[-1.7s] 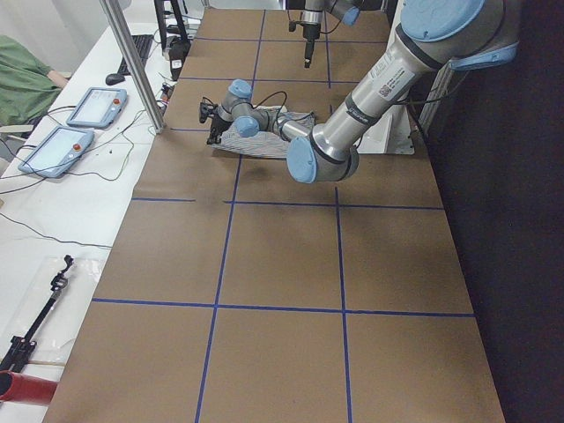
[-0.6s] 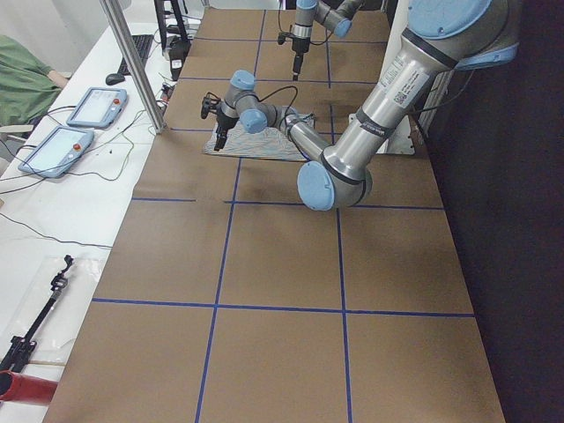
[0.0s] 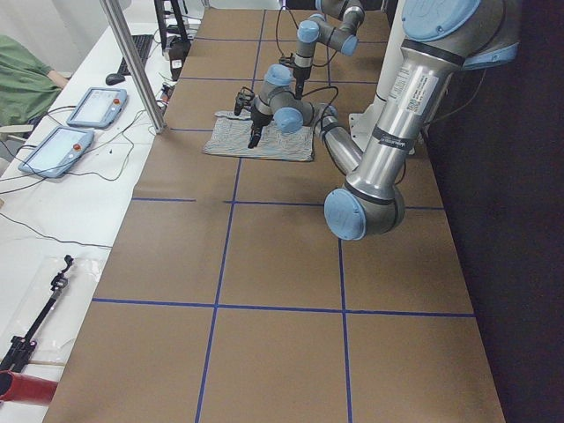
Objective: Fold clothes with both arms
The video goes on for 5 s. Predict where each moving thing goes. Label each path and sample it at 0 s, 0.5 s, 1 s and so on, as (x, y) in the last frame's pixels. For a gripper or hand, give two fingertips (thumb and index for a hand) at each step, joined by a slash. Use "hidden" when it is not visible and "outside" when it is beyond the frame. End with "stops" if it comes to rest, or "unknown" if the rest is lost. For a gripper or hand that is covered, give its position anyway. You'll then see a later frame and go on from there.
robot's left gripper: (251, 148)/(254, 130) (260, 148)/(262, 130) (260, 149)/(263, 131) (260, 150)/(263, 133) (262, 151)/(264, 133) stops
robot's right gripper: (297, 106)/(298, 94) (300, 119)/(300, 105) (303, 123)/(302, 109) (305, 121)/(303, 107) (305, 120)/(303, 106) (304, 118)/(301, 104) (303, 113)/(301, 98) (303, 110)/(300, 95) (299, 115)/(296, 101) stops

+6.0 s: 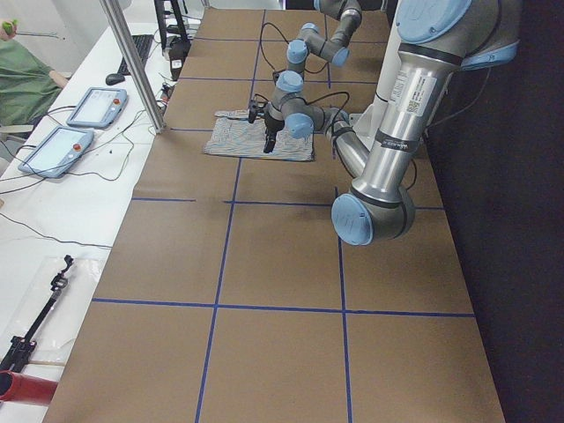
human hand on the left: (15, 30)/(16, 21) (30, 51)/(33, 46) (46, 72)/(49, 72) (58, 89)/(63, 92) stops
robot's right gripper: (297, 107)/(293, 92) (291, 113)/(287, 98) (288, 119)/(283, 104) (289, 119)/(285, 104) (287, 115)/(283, 100) (285, 109)/(281, 94) (283, 106)/(278, 91) (270, 109)/(266, 94) (259, 115)/(255, 101) (257, 113)/(253, 98) (249, 96)/(244, 81)

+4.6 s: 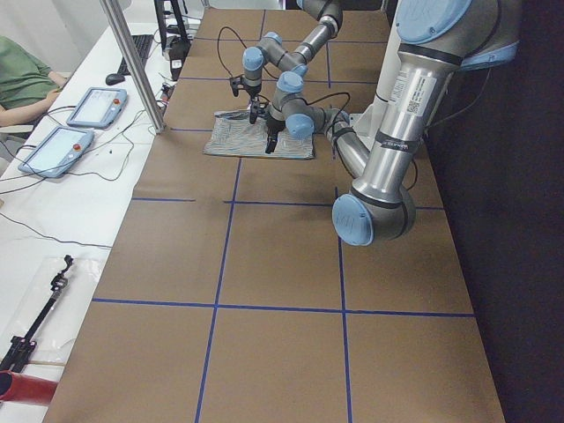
striped shirt: (261, 135) (261, 135) (261, 135) (261, 135) (261, 135) (257, 129) (254, 124) stops
human hand on the left: (57, 91)/(62, 93) (57, 90)/(62, 92) (56, 89)/(61, 91) (53, 86)/(59, 91) (48, 81)/(57, 90) stops
human hand on the right: (63, 79)/(67, 85) (63, 79)/(67, 85) (61, 79)/(65, 85) (44, 66)/(45, 70) (13, 39)/(8, 39) (5, 36)/(0, 35) stops
robot's left gripper: (268, 152)/(270, 135) (268, 151)/(270, 133) (268, 150)/(270, 133) (267, 151)/(270, 134) (267, 152)/(270, 134) (268, 152)/(270, 134) (269, 152)/(270, 134) (269, 151)/(271, 134) (282, 148)/(281, 131) (290, 152)/(287, 136) (292, 154)/(289, 139)
robot's right gripper: (256, 111)/(252, 96) (247, 94)/(243, 80) (239, 103)/(235, 88) (244, 119)/(240, 105) (247, 122)/(244, 107) (245, 114)/(241, 99) (240, 94)/(236, 80) (239, 90)/(235, 77) (241, 87)/(239, 76) (240, 83)/(240, 73) (240, 81)/(240, 72)

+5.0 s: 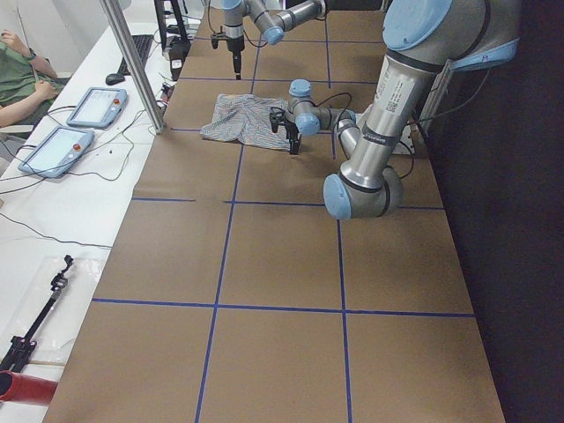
human hand on the left: (48, 82)/(57, 93) (47, 81)/(57, 91) (47, 81)/(56, 90) (44, 76)/(54, 85) stops
human hand on the right: (6, 34)/(2, 33) (16, 30)/(14, 26) (26, 26)/(26, 20) (32, 18)/(34, 11) (43, 22)/(46, 16) (67, 54)/(74, 53) (74, 65)/(82, 66) (75, 67)/(81, 68) (77, 64)/(84, 63) (73, 52)/(80, 48) (50, 37)/(58, 31)
robot's left gripper: (292, 154)/(289, 139) (292, 149)/(291, 144) (292, 143)/(292, 143) (298, 139)/(298, 139) stops
robot's right gripper: (240, 81)/(240, 72) (240, 80)/(240, 71) (245, 80)/(246, 71) (275, 90)/(281, 82) (298, 109)/(310, 101) (302, 116)/(316, 109) (301, 118)/(315, 111) (302, 119)/(316, 112) (304, 118)/(312, 115) (305, 118)/(309, 116) (308, 116)/(309, 116)

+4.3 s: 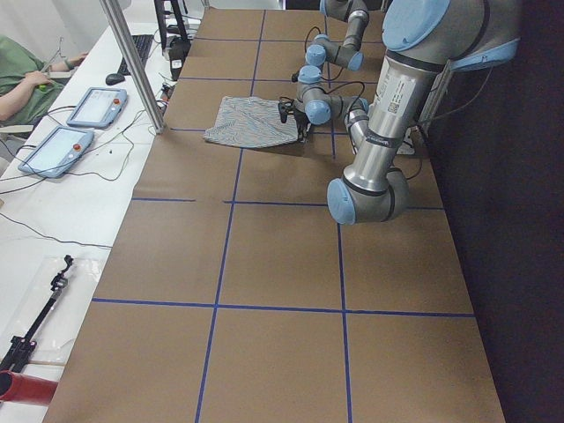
striped shirt: (256, 123) (257, 123) (260, 123) (274, 126) (276, 128) (272, 130) (268, 130) (264, 131) (259, 131) stops
human hand on the right: (80, 57)/(88, 54) (58, 42)/(66, 37) (37, 27)/(45, 21) (46, 31)/(55, 26) (52, 33)/(60, 29) stops
robot's left gripper: (300, 140)/(300, 140) (300, 140)/(300, 139) (305, 137)/(305, 137) (328, 132)/(328, 132) (330, 131)/(329, 130) (293, 134)/(293, 134) (276, 138)/(276, 138) (245, 144)/(244, 142) (222, 157)/(218, 141) (219, 163)/(218, 145) (210, 176)/(211, 157)
robot's right gripper: (304, 118)/(310, 115) (307, 116)/(309, 116) (310, 115)/(311, 114) (321, 109)/(321, 108) (314, 104)/(315, 104) (286, 101)/(287, 101) (266, 106)/(267, 106) (244, 113)/(245, 112) (220, 104)/(229, 101) (227, 108)/(235, 100) (250, 126)/(250, 112)

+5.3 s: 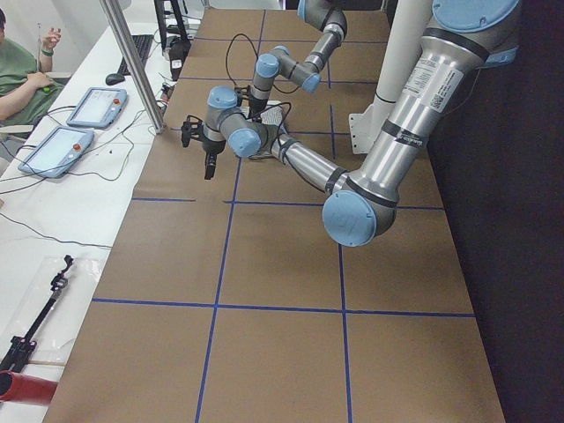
human hand on the left: (42, 73)/(54, 82) (42, 73)/(54, 82) (42, 66)/(51, 71) (41, 57)/(49, 59) (40, 49)/(46, 47) (40, 47)/(46, 44) (38, 46)/(44, 41) (36, 46)/(42, 38) stops
human hand on the right: (51, 32)/(60, 29) (48, 33)/(57, 28) (45, 34)/(53, 29) (42, 36)/(49, 30) (38, 38)/(45, 32) stops
robot's left gripper: (207, 179)/(209, 160) (206, 182)/(207, 163) (205, 182)/(206, 163) (206, 181)/(207, 162) (193, 183)/(198, 162) (182, 211)/(194, 189) (186, 252)/(206, 229) (206, 285)/(225, 258) (229, 313)/(244, 284) (236, 319)/(250, 289) (236, 320)/(250, 290)
robot's right gripper: (254, 135)/(251, 121) (252, 143)/(248, 128) (234, 142)/(231, 128) (222, 134)/(220, 120) (214, 97)/(213, 85) (220, 48)/(217, 39) (241, 15)/(238, 8) (258, 10)/(255, 3) (272, 11)/(269, 4) (280, 3)/outside outside

